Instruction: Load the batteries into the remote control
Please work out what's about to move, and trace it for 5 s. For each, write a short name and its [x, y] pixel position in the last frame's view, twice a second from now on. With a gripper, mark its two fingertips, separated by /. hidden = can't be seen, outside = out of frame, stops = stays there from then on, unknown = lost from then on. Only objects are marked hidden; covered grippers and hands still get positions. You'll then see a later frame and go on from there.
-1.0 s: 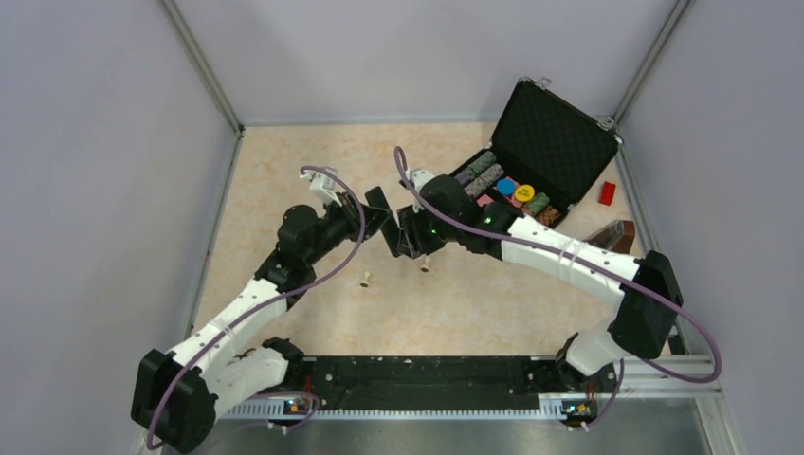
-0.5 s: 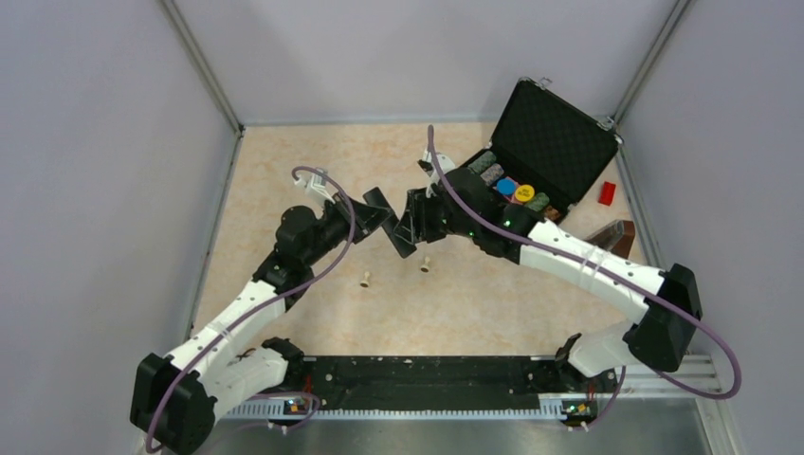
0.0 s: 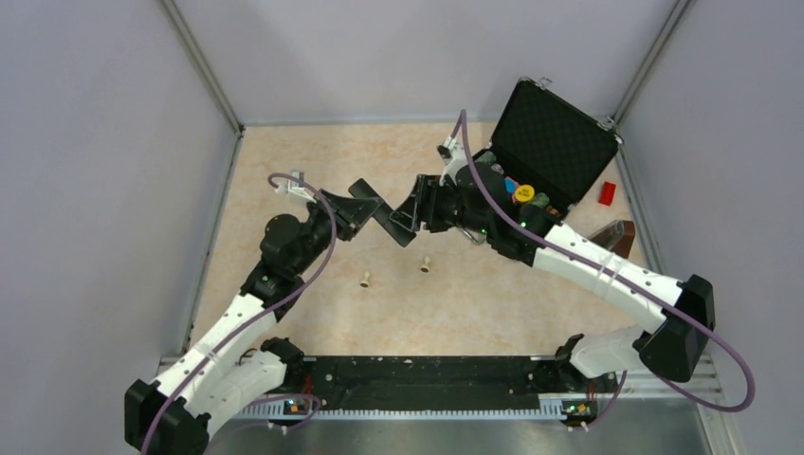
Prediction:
black remote control: [382, 212] [378, 207] [377, 203] [375, 200] [373, 200] [370, 202] [370, 212] [380, 230] [394, 240] [394, 241] [403, 231]
robot's left gripper: [380, 201]/[381, 199] [375, 196]/[375, 194] [374, 193]/[374, 190] [373, 189]/[372, 186] [370, 189]/[369, 185] [369, 192]/[367, 189] [364, 201]/[364, 198] [378, 218]/[379, 216] [398, 226]/[399, 225] [401, 229]/[402, 229] [359, 214]/[382, 213]
robot's right gripper: [393, 214]/[412, 213] [407, 201]/[427, 210] [399, 199]/[413, 210] [386, 207]/[396, 214] [380, 204]/[386, 209] [370, 206]/[374, 210] [362, 211]/[370, 221] [380, 230]/[394, 229] [382, 261]/[385, 252] [387, 265]/[387, 262] [392, 252]/[394, 251]

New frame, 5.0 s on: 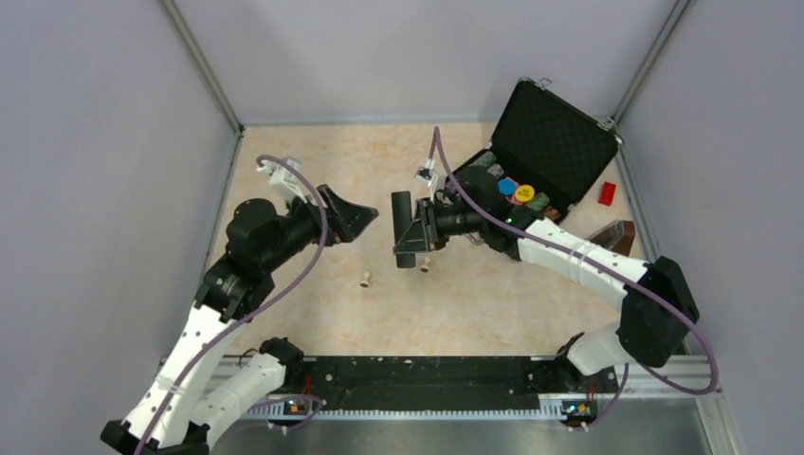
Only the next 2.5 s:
black remote control: [403, 230] [428, 216] [425, 213] stops
robot's left gripper: [349, 213]/[375, 210] [302, 222]/[336, 213] [303, 226]/[338, 217] [301, 231]/[336, 221] [304, 236]/[340, 232] [291, 245]/[327, 242]
robot's right gripper: [395, 249]/[397, 248] [434, 227]/[437, 226] [429, 221]/[433, 220] [419, 228]/[432, 225] [421, 227]/[458, 223] [529, 193]/[573, 201]

